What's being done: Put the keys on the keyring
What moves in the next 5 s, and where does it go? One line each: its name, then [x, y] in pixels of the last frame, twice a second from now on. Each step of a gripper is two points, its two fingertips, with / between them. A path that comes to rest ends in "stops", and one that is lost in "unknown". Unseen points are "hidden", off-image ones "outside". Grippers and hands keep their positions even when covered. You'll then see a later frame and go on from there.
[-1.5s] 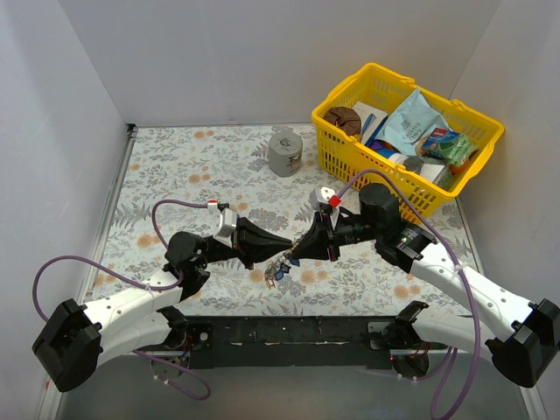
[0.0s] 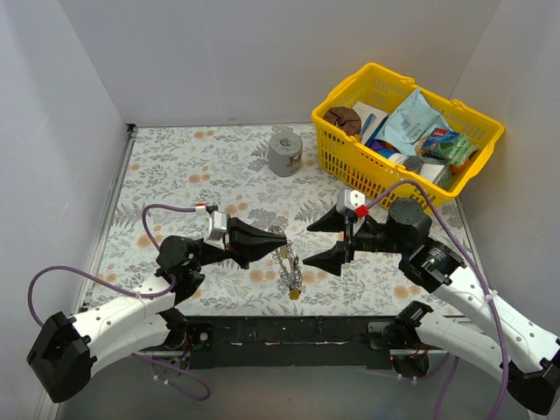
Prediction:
metal keyring disc with tagged keys: [286, 260] [285, 258] [291, 257] [303, 257] [310, 257] [299, 261] [283, 266] stops
robot's left gripper: [286, 237]/[287, 240] [285, 236]/[286, 238] [293, 241]/[293, 243] [305, 239]/[306, 241] [319, 233]/[319, 235] [303, 256]/[303, 257] [299, 254]/[300, 256] [305, 249]/[307, 253] [300, 240]/[311, 259] [298, 239]/[310, 259] [290, 245]/[304, 263]

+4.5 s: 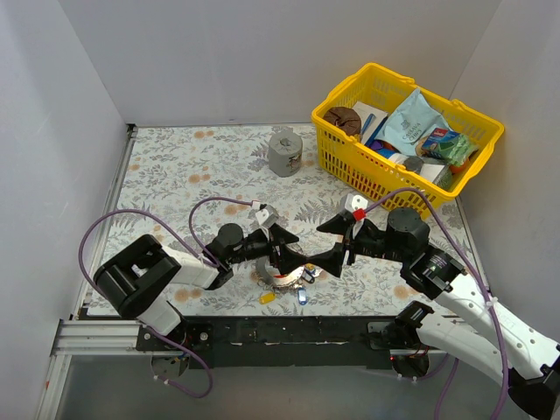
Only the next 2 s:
robot's left gripper: [298, 239]/[310, 259] [290, 245]/[305, 263] [268, 250]/[289, 264] [248, 241]/[273, 248] [236, 218]/[264, 223]
robot's right gripper: [306, 258]/[316, 229] [306, 260]/[316, 233] [307, 266]/[319, 241] [310, 265]/[325, 243] [320, 253]/[340, 235]

